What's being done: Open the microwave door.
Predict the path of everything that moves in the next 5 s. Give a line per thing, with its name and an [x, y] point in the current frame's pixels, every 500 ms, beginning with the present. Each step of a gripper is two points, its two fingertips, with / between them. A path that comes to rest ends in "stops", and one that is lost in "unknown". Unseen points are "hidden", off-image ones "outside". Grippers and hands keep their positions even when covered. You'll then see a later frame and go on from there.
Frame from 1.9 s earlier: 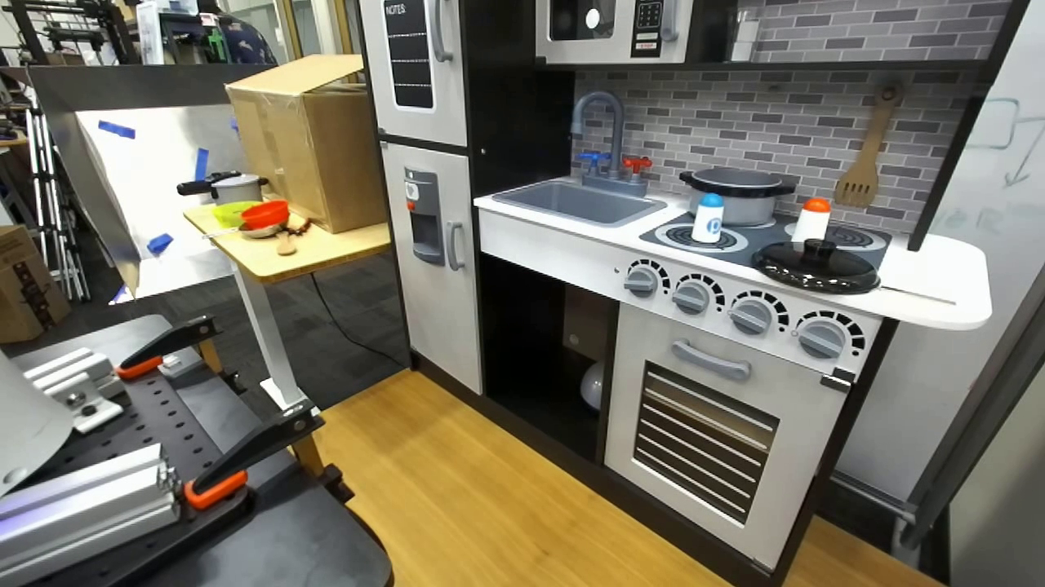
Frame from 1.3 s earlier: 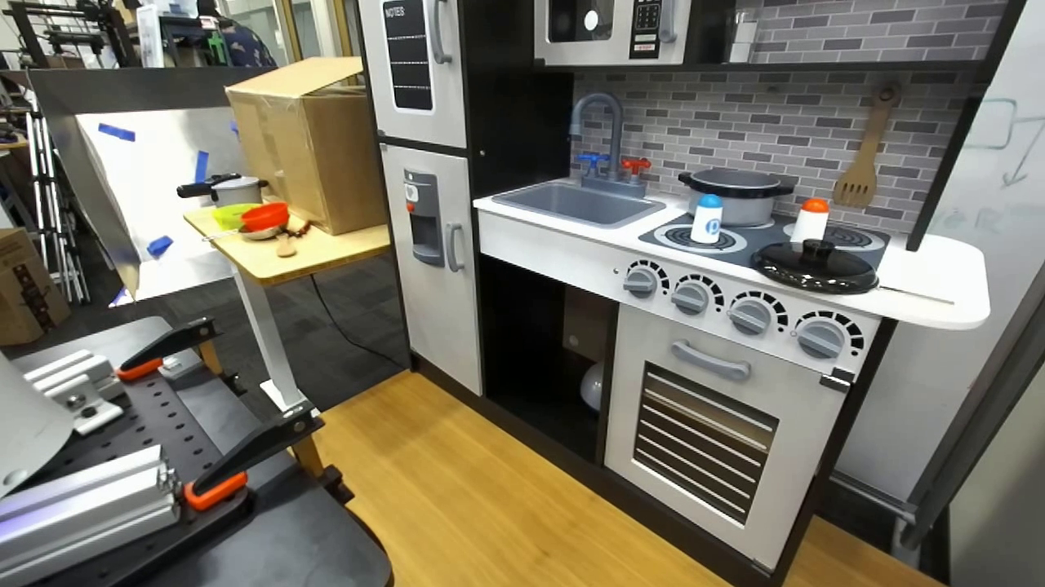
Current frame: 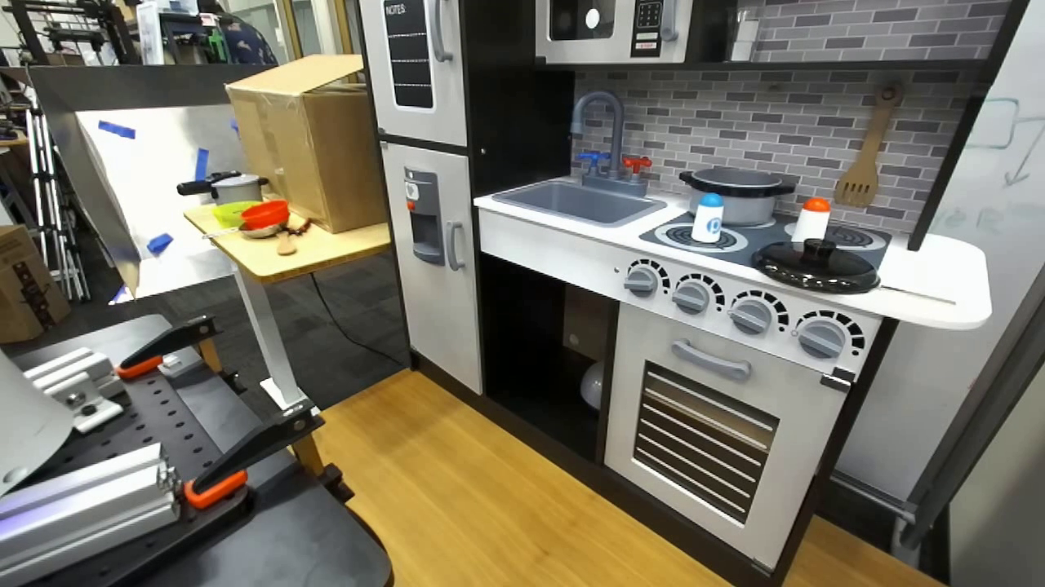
robot gripper: outside outside outside outside outside outside [630, 7]/[692, 7] [638, 8]/[689, 8] [650, 9]/[684, 10] [662, 11]/[680, 13] [659, 10]/[673, 12]

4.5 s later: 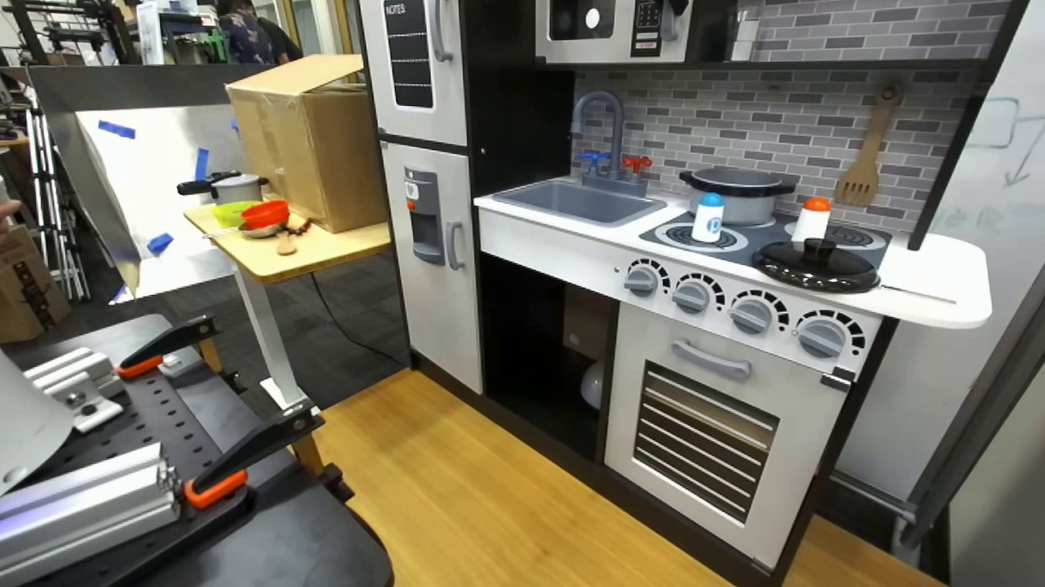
gray toy microwave door: [609, 28] [607, 28] [606, 28] [585, 28] [565, 28] [538, 28] [513, 28] [500, 28] stops
robot gripper: [663, 11]/[679, 13] [659, 10]/[673, 11] [655, 8]/[666, 10] [609, 5]/[620, 7] [567, 3]/[577, 4] outside outside outside outside outside outside

